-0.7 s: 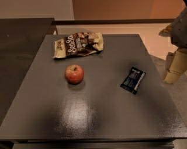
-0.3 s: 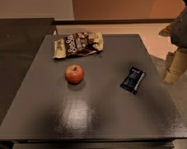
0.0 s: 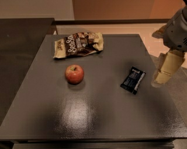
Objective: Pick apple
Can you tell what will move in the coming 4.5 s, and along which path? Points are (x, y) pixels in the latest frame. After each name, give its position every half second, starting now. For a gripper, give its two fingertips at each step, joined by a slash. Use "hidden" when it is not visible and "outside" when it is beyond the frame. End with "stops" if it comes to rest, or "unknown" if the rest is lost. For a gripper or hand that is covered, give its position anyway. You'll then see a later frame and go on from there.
red apple: (75, 74) (75, 74) (75, 74) (75, 74) (75, 74) (75, 74) (75, 74) (74, 75) (74, 72) (76, 66)
robot gripper: (155, 86)/(153, 36) (131, 86)/(131, 40) (111, 87)/(114, 43) (96, 88)/(100, 46) (87, 90)/(92, 51) (82, 94)/(85, 56) (76, 96)/(80, 58) (73, 89)/(76, 66) (73, 83)/(75, 65) (75, 77)/(77, 58)

